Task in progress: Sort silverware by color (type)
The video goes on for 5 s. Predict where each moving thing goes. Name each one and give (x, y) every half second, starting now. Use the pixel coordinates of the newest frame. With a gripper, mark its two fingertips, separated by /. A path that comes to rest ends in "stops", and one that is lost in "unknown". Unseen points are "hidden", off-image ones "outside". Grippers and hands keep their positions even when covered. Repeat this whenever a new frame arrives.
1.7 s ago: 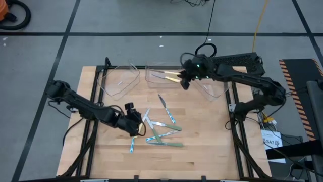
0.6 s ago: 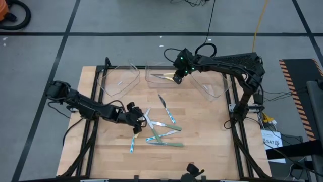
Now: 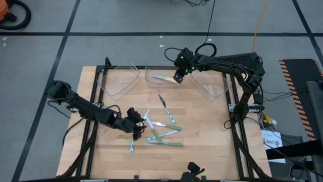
robot's left gripper: (145, 121)/(147, 127) (143, 122)/(145, 128) (140, 124)/(143, 130) (139, 126)/(141, 132) (140, 132)/(143, 138) (136, 133)/(140, 138) (136, 131)/(141, 137) (136, 131)/(142, 139) (136, 131)/(142, 138) (137, 131)/(141, 137) (136, 130)/(141, 136)
robot's right gripper: (175, 74)/(176, 72) (174, 75)/(175, 73) (177, 103)/(178, 100) (180, 127)/(180, 124) (175, 138)/(175, 135) (174, 138)/(174, 135) (173, 134)/(173, 131) (172, 130)/(172, 127) (173, 130)/(173, 127) stops

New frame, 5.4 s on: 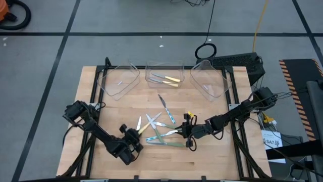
yellow-handled knife: (149, 124) (146, 121) (148, 120) (154, 121) (157, 121) (161, 121) (163, 120) (165, 123) (171, 122) (181, 132) (190, 137)
robot's left gripper: (137, 130)/(139, 132) (135, 128)/(136, 130) (139, 128)/(141, 130) (145, 128)/(147, 131) (147, 130)/(149, 133) (150, 130)/(152, 132) (151, 129)/(153, 131) (152, 126)/(155, 130) (151, 129)/(158, 138) (153, 131)/(158, 140) (161, 146)/(162, 154)
robot's right gripper: (175, 132)/(174, 129) (174, 132)/(174, 129) (173, 133)/(173, 130) (167, 135)/(167, 131) (169, 135)/(168, 131) (157, 133)/(157, 128) (156, 129)/(156, 122) (155, 126)/(155, 124) (158, 126)/(158, 124) (168, 135)/(168, 133) (179, 139)/(179, 138)

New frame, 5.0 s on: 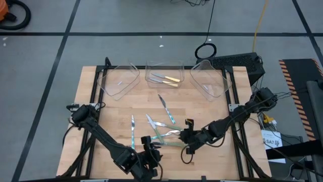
yellow-handled knife: (190, 137) hidden hidden hidden hidden hidden (174, 149) (175, 144) (176, 137) (175, 119) (172, 97)
robot's left gripper: (161, 147)/(163, 154) (166, 150)/(168, 157) (174, 146)/(177, 159) (179, 149)/(180, 158) (180, 153)/(180, 153) (180, 149)/(180, 149) (177, 147)/(177, 147) (179, 148)/(179, 148) (161, 128)/(162, 131) (158, 133)/(159, 136) (169, 141)/(169, 142)
robot's right gripper: (179, 138)/(179, 137) (180, 152)/(180, 151) (181, 157)/(181, 155) (180, 156)/(180, 154) (180, 155)/(180, 153) (183, 151)/(183, 145) (184, 144)/(185, 138) (183, 139)/(183, 138) (186, 134)/(186, 132) (186, 113)/(186, 111) (184, 96)/(184, 94)

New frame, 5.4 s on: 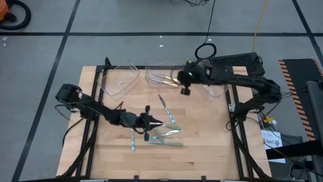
yellow-handled knife: (169, 78) (165, 73) (164, 72) (164, 74) (164, 78) stops
robot's left gripper: (163, 124)/(163, 125) (161, 121)/(161, 123) (162, 120)/(162, 122) (162, 119)/(162, 120) (162, 119)/(162, 120) (160, 120)/(160, 121) (158, 124)/(158, 125) (154, 132)/(154, 133) stops
robot's right gripper: (178, 78)/(179, 77) (178, 73)/(179, 71) (179, 71)/(179, 69) (177, 71)/(177, 70) (174, 75)/(174, 72) (171, 79)/(172, 76) (175, 109)/(175, 105) (174, 123)/(174, 119) (174, 133)/(174, 129) (174, 133)/(175, 125) (176, 130)/(177, 126)

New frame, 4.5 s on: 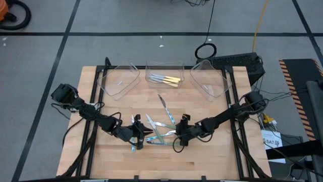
green-handled knife: (167, 126) (166, 126) (165, 127) (165, 126) (165, 125) (165, 125) (165, 123) (167, 117) (171, 110) (174, 109) (169, 115)
green-handled knife: (155, 129) (155, 129) (154, 128) (153, 129) (150, 136) (147, 143) (145, 147) stops
robot's left gripper: (153, 131)/(153, 133) (153, 131)/(153, 133) (153, 131)/(153, 133) (153, 131)/(153, 133) (153, 130)/(153, 132) (153, 130)/(153, 131) (154, 130)/(154, 131) (154, 129)/(154, 131) (155, 125)/(155, 126) (159, 119)/(159, 120) (158, 115)/(159, 122)
robot's right gripper: (174, 133)/(175, 125) (176, 130)/(177, 126) (177, 129)/(177, 127) (176, 129)/(176, 127) (177, 129)/(177, 127) (177, 128)/(177, 126) (177, 127)/(177, 125) (180, 120)/(180, 117) (186, 113)/(186, 111) (186, 113)/(187, 111) (181, 119)/(182, 117)

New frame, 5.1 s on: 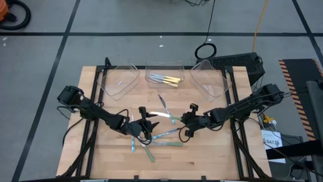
green-handled knife: (169, 116) (167, 119) (164, 116) (160, 111) (156, 106) (138, 89) hidden hidden hidden hidden hidden
robot's left gripper: (158, 115)/(159, 122) (163, 117)/(163, 121) (163, 116)/(163, 118) (162, 118)/(162, 118) (154, 110)/(154, 110) (133, 90)/(133, 90) (119, 80)/(119, 80) (115, 76)/(115, 76) (114, 78)/(114, 78) (116, 80)/(116, 80) (118, 81)/(119, 81)
robot's right gripper: (180, 120)/(181, 118) (178, 122)/(178, 120) (178, 123)/(179, 121) (179, 124)/(179, 121) (188, 119)/(190, 113) (184, 123)/(185, 117) stops

